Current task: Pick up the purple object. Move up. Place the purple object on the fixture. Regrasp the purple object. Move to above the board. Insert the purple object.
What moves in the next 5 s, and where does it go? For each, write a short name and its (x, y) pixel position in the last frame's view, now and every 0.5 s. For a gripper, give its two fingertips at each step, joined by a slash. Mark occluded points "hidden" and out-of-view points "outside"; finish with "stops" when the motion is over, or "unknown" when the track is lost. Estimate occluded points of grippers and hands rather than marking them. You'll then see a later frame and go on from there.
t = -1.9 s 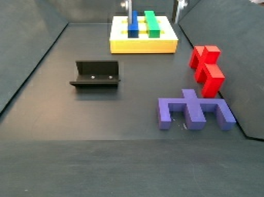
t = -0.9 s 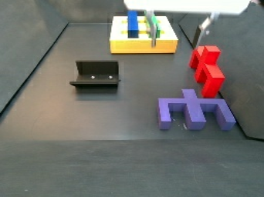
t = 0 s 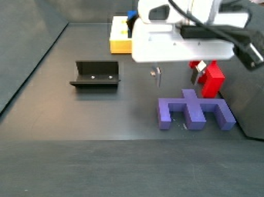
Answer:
purple three-pronged block: (194, 109) (194, 110) (194, 111) (194, 111) (194, 110) (192, 109) (191, 108) (191, 108) (195, 104) (201, 97) (190, 95)
gripper: (157, 84)/(191, 82) (169, 92)/(201, 92) (170, 99)/(202, 99) (170, 99)/(202, 99) (176, 100)/(196, 100) (177, 99)/(192, 99) (177, 99)/(192, 99) (178, 100)/(193, 100) (183, 85)/(199, 85) (184, 86)/(200, 87) (176, 86)/(192, 87)

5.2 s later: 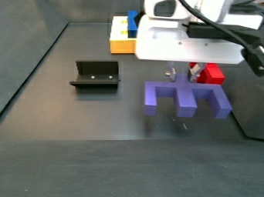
purple three-pronged block: (185, 95) (166, 85) (152, 71) (142, 57) (130, 51) (116, 50) (104, 53) (96, 60) (95, 65) stops
gripper: (170, 84)/(186, 85) (153, 76)/(169, 78) (141, 63)/(157, 64) (132, 47)/(147, 45) (121, 39)/(135, 37) (106, 39)/(120, 38) (95, 40)/(109, 40) (91, 48)/(105, 49) (90, 53)/(103, 54) (82, 50)/(111, 51) (79, 43)/(109, 42)

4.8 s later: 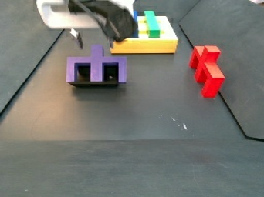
gripper: (81, 46)/(110, 46) (77, 44)/(108, 43) (76, 44)/(108, 44) (79, 42)/(111, 42) (82, 46)/(113, 46) (82, 52)/(111, 50) (78, 51)/(107, 50) (80, 53)/(109, 51) (81, 55)/(111, 54) stops

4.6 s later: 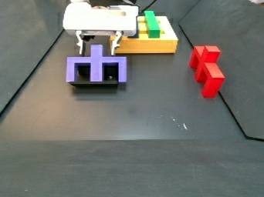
purple three-pronged block: (97, 66) (96, 65) (96, 64) (95, 63) (93, 63) (87, 45) hidden hidden hidden hidden hidden
gripper: (82, 55)/(111, 55) (82, 55)/(112, 56) (91, 55)/(104, 55) (90, 53)/(103, 53) (88, 52)/(101, 53) (81, 36)/(95, 36) outside outside outside outside outside

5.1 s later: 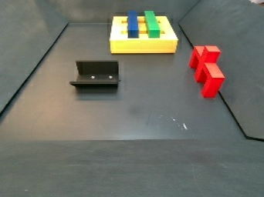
purple three-pronged block: hidden hidden (140, 1) (140, 1) (141, 0) (141, 1) (140, 3) (140, 5) (141, 6) (142, 8) (143, 10)
gripper: outside outside outside outside outside outside outside outside outside outside (137, 1)/(147, 1)

